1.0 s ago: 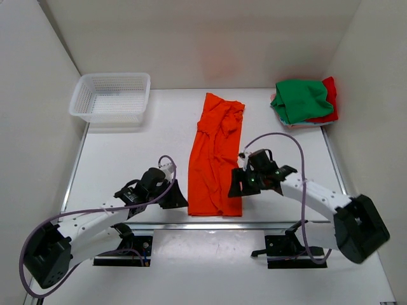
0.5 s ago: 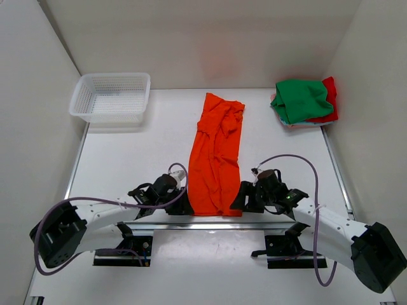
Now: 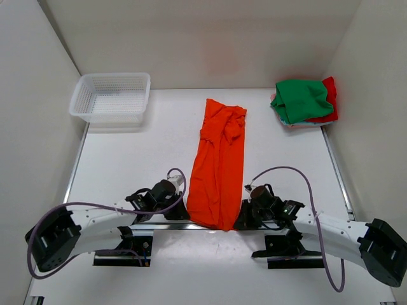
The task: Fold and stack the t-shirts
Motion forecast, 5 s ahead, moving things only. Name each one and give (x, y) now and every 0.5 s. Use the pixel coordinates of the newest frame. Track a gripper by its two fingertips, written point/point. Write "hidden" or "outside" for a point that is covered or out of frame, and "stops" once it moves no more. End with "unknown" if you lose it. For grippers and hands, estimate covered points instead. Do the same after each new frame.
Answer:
orange t-shirt: (218, 167) (219, 158) (220, 148) (220, 144) (220, 144) (218, 148) (213, 162) (212, 150) (213, 130) (212, 130) (209, 130)
robot's left gripper: (189, 217)/(189, 217) (191, 191)/(191, 191) (198, 151)/(198, 151) (182, 149)/(189, 146) (186, 176)/(195, 174) (193, 172)/(193, 172) (189, 193)/(189, 193) (189, 146)/(189, 146) (183, 108)/(186, 106) (201, 130)/(202, 130) (200, 141)/(200, 141)
robot's right gripper: (234, 227)/(235, 227) (238, 201)/(240, 201) (243, 165)/(244, 165) (243, 147)/(255, 152) (233, 182)/(244, 187) (240, 183)/(241, 184) (238, 196)/(239, 196) (239, 151)/(240, 151) (240, 105)/(249, 108) (227, 133)/(239, 139) (214, 124)/(219, 130)

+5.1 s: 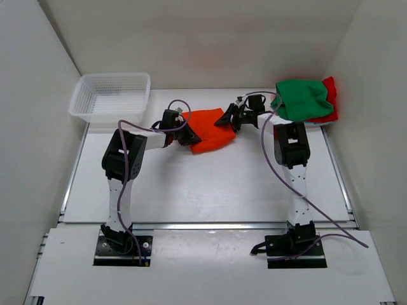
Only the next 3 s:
orange t-shirt: (209, 130) (215, 125) (255, 114) (294, 101) (303, 91) (309, 94) (311, 97)
robot's left gripper: (200, 141)/(200, 141) (182, 136)/(183, 136) (172, 139)/(173, 138) (172, 141)/(173, 140) (172, 145)/(172, 144) (164, 156)/(177, 149) (166, 169)/(180, 166)
robot's right gripper: (214, 125)/(218, 130) (220, 122)/(221, 122) (256, 101)/(258, 101) (304, 92)/(306, 92) (313, 84)/(315, 84) (312, 87)/(334, 85) (275, 100)/(304, 100)

